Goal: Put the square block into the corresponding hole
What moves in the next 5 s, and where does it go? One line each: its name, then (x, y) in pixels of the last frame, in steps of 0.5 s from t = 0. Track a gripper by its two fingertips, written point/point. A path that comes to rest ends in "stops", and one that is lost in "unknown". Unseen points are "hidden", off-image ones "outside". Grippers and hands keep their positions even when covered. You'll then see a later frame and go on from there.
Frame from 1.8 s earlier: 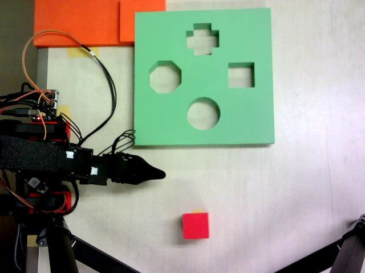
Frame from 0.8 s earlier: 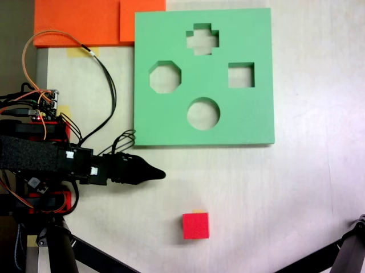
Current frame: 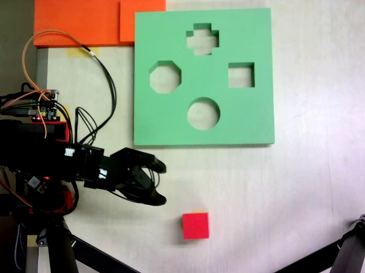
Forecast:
red square block: (196, 226) (196, 226) (196, 226) (196, 226) (196, 226) (195, 221) (192, 219) (189, 220) (189, 220) (189, 220) (191, 217)
gripper: (173, 190)/(154, 172) (170, 202)/(142, 174) (195, 230)/(148, 182) (209, 235)/(165, 190) (212, 235)/(170, 191) (199, 225)/(176, 199) (186, 217)/(167, 195) (189, 201)/(161, 175) (178, 222)/(141, 177) (202, 231)/(168, 187) (197, 224)/(174, 194)

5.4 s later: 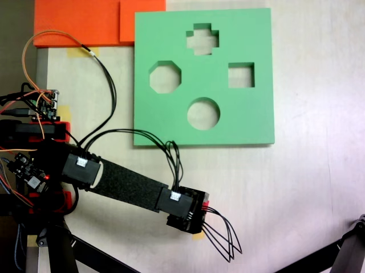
red square block: (193, 211) (193, 203) (199, 166) (206, 106) (220, 93) (234, 79) (239, 73) (240, 69) (240, 69) (241, 70) (242, 71)
gripper: (187, 216)/(171, 194) (184, 211)/(167, 189) (200, 172)/(176, 154) (205, 114)/(177, 104) (226, 96)/(200, 88) (243, 87)/(216, 79) (245, 84)/(219, 77) (246, 75)/(220, 69) (246, 76)/(219, 71) (249, 83)/(223, 76) (256, 87)/(231, 80)

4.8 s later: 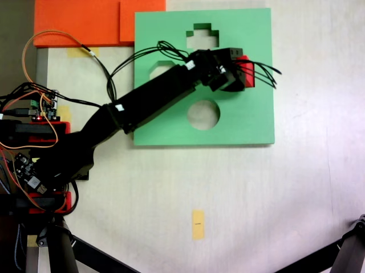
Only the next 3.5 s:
gripper: (253, 87)/(228, 80) (271, 89)/(236, 79) (274, 86)/(218, 72) (211, 95)/(155, 88) (183, 161)/(147, 149) (187, 172)/(169, 169) (165, 164)/(141, 165) (163, 161)/(140, 162)

